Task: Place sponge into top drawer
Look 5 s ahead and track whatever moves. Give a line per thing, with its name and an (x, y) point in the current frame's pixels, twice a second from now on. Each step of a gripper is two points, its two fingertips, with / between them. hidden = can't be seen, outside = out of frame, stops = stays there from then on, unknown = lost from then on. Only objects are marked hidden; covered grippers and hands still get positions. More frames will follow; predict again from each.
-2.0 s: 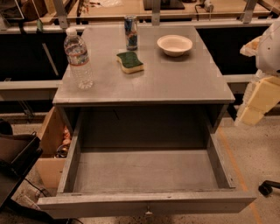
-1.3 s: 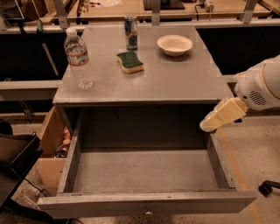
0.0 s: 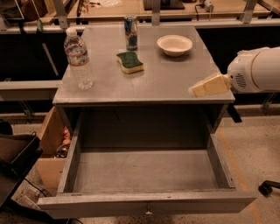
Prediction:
robot gripper with yellow fingers: (192, 94)/(190, 90) (168, 85)/(165, 81) (142, 75)/(140, 72) (127, 71)/(125, 68) (123, 73)/(121, 70) (119, 75)/(118, 71) (118, 73)/(121, 68) (120, 70)/(129, 63) (121, 67)/(136, 58) stops

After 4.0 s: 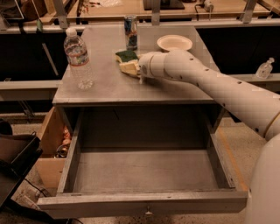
green and yellow sponge: (129, 60) (129, 60) (129, 60) (129, 60) (129, 60) (129, 60) (129, 60) (130, 59) (132, 48) (137, 35) (147, 29)
robot gripper with yellow fingers: (121, 67)/(136, 58) (121, 67)/(136, 58) (121, 67)/(136, 58) (121, 67)/(136, 58) (121, 67)/(136, 58) (121, 67)/(136, 58) (121, 67)/(136, 58) (122, 67)/(137, 57) (125, 57)/(140, 47) (129, 46)/(145, 35) (139, 41)/(156, 29)

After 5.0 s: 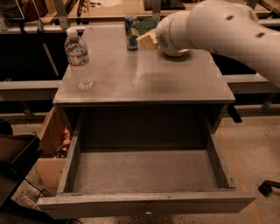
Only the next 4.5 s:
green and yellow sponge: (147, 29) (161, 38) (169, 67) (175, 100) (183, 124) (170, 135) (157, 151) (150, 161) (149, 162) (148, 163)
robot gripper with yellow fingers: (139, 41)/(156, 29) (152, 52)/(172, 35) (160, 81)/(180, 62) (166, 114)/(186, 96) (175, 138)/(194, 121) (163, 149)/(180, 132) (153, 165)/(165, 146) (148, 173)/(157, 154) (147, 175)/(156, 155) (146, 175)/(155, 155)

